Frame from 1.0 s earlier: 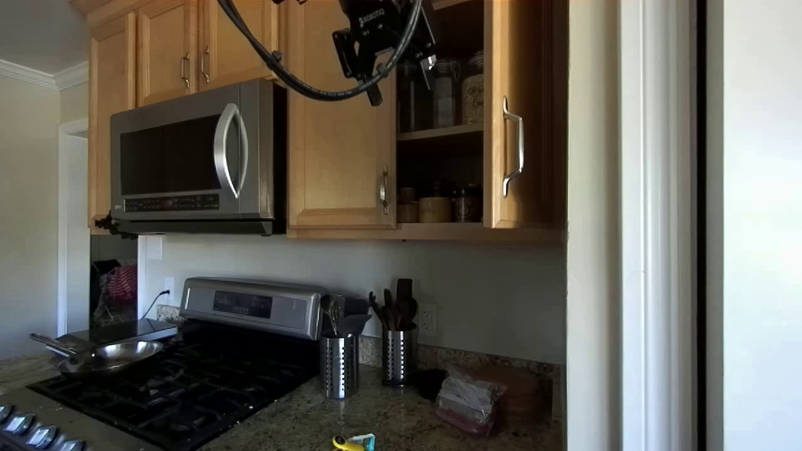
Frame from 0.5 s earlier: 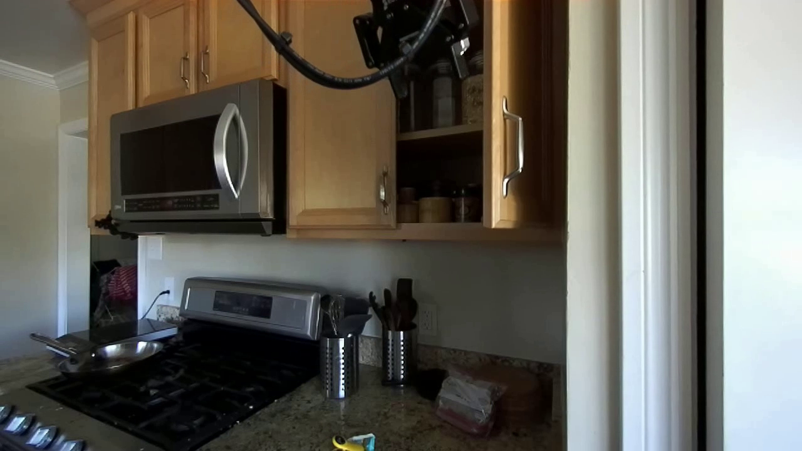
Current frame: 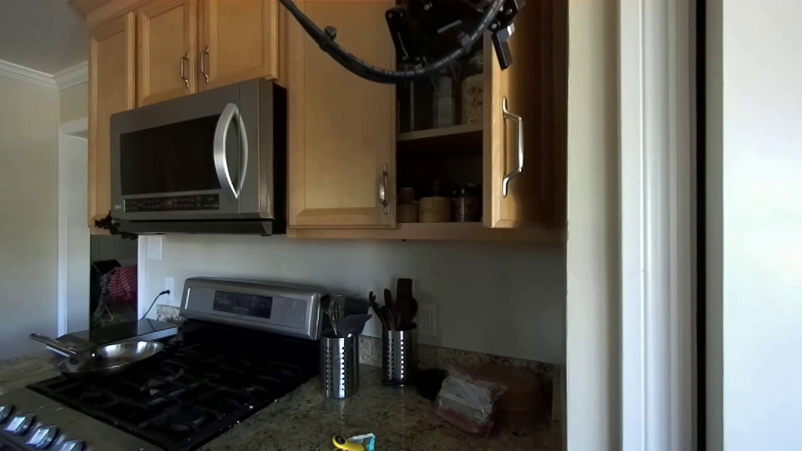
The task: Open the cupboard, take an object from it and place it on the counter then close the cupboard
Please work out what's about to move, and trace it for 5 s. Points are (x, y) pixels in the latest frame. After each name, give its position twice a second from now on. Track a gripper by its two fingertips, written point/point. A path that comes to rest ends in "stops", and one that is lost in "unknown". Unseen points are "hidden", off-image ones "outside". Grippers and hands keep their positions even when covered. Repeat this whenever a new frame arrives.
wooden cupboard door with metal handle: (514, 108) (500, 108) (487, 108) (478, 108) stops
gripper: (507, 65)/(443, 88) (517, 98)/(455, 112) (461, 92)/(407, 99) (376, 121)/(333, 112) (362, 138)/(318, 126) (391, 140)/(363, 134) (393, 158)/(388, 157) (392, 164)/(390, 164) (408, 160)/(404, 160) (436, 166)/(410, 165) (415, 166)/(366, 164)

